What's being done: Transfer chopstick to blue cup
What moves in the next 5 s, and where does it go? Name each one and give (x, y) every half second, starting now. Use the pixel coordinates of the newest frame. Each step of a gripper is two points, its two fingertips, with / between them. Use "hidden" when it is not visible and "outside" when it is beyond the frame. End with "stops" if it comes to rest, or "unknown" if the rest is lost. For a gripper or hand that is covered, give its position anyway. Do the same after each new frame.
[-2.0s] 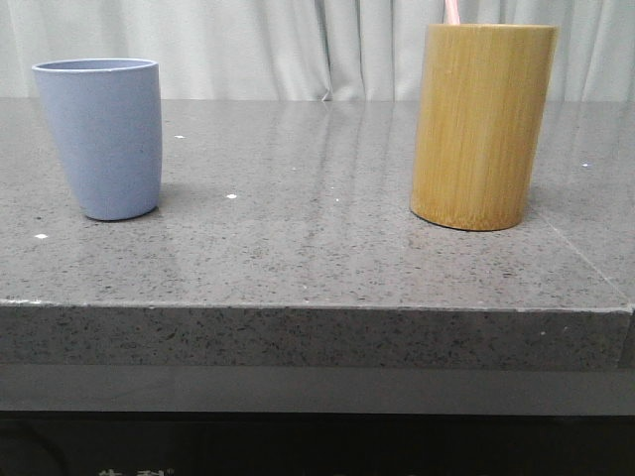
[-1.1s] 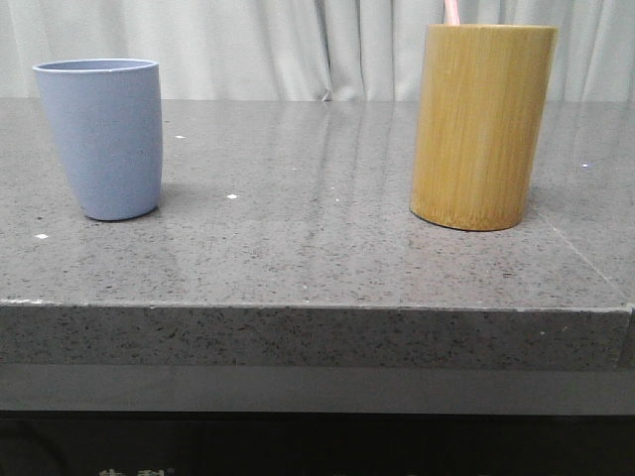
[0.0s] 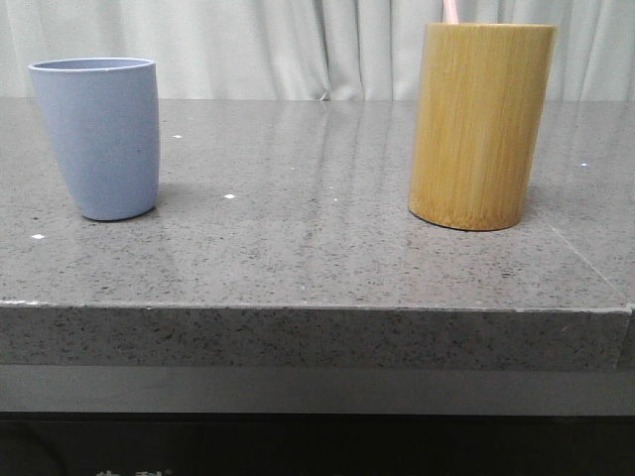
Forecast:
blue cup: (104, 138) (104, 138) (104, 138) (104, 138) (104, 138) (104, 129) (104, 105) (198, 55) (285, 125) (316, 144) (316, 144)
black gripper: outside outside outside outside outside (110, 82)/(189, 99) (135, 88)/(167, 94) (233, 31)/(253, 32) (323, 107)/(343, 111) (325, 80)/(391, 90) outside

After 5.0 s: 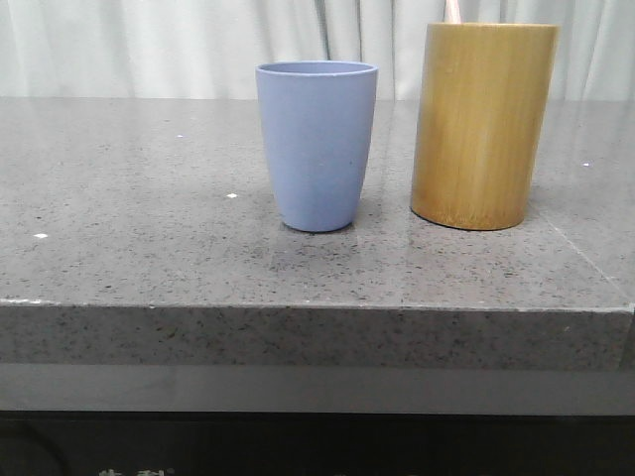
pink chopstick: (459, 55) (459, 55) (459, 55) (459, 55) (459, 55) (469, 40) (487, 10) hidden (283, 42) (288, 47) (295, 55)

